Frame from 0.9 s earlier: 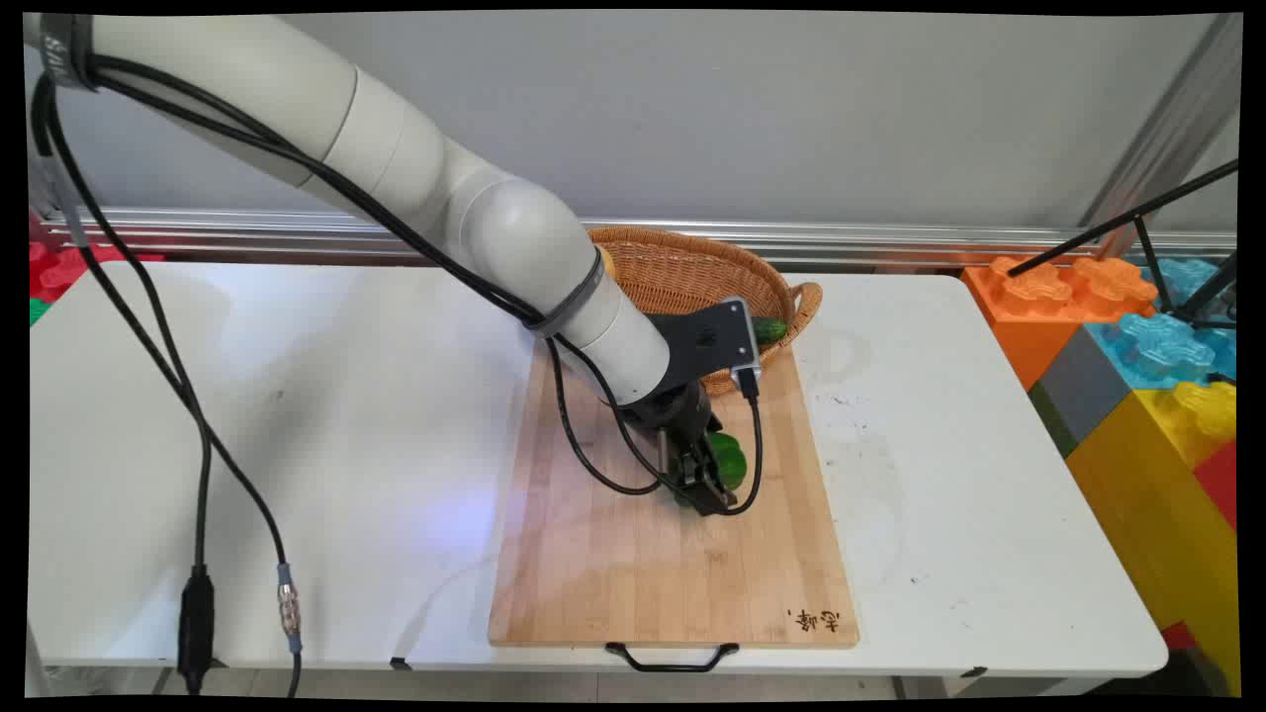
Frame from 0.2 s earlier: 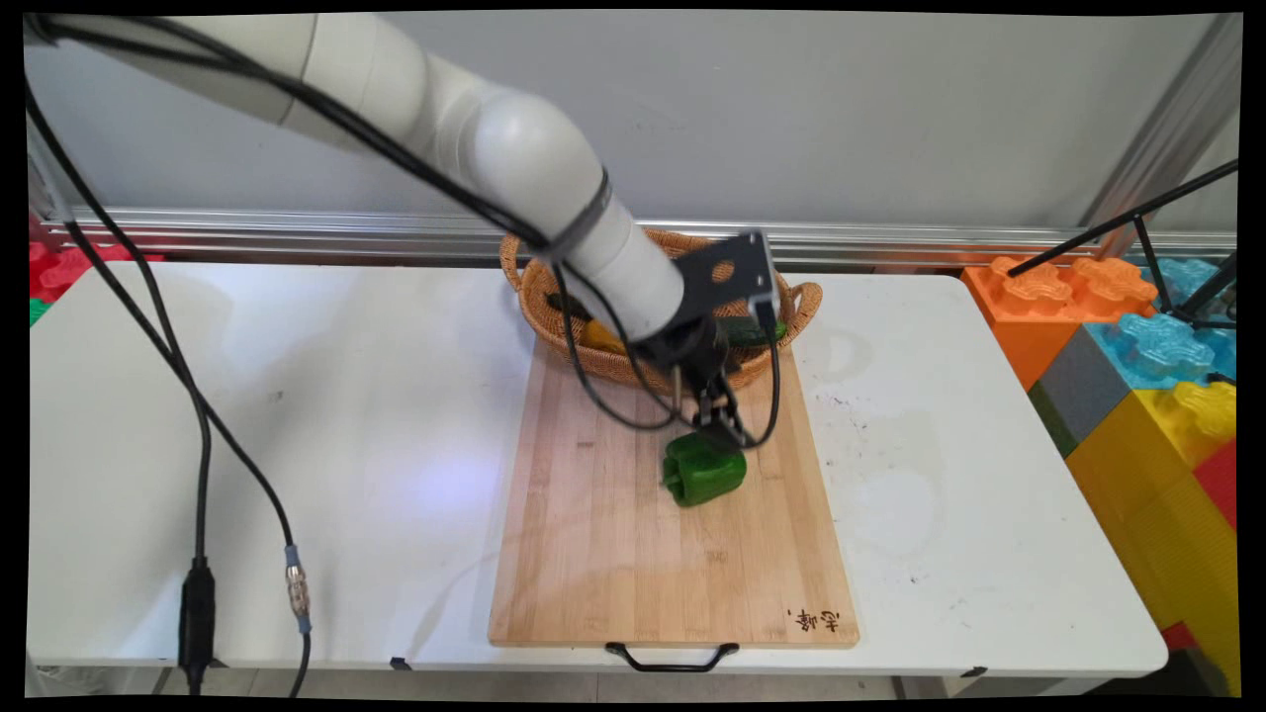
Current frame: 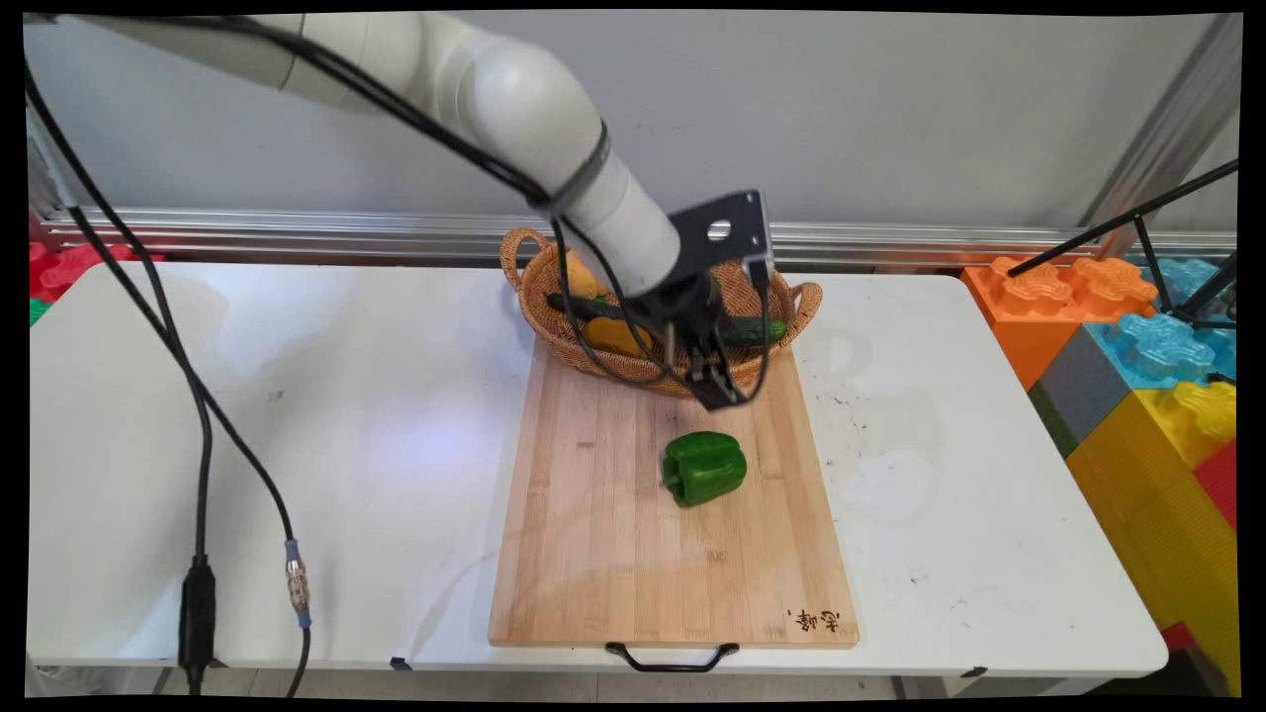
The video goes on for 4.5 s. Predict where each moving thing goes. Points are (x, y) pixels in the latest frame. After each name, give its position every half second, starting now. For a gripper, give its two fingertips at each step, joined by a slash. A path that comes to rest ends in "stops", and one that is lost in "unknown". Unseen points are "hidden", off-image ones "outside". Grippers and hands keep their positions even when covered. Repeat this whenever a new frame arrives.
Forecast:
long green cucumber: (669, 322) (669, 322) (669, 322) (669, 321) (686, 311) (709, 299) (723, 305) (690, 425) (682, 473) (675, 522)
black robot gripper: (718, 405)/(720, 364) (690, 364)/(692, 323) (679, 354)/(683, 313) (680, 340)/(683, 314) (697, 327)/(698, 303) (718, 315)/(717, 289) (730, 322)/(729, 293) (692, 445)/(696, 409) (683, 499)/(689, 457) (674, 554)/(683, 506)

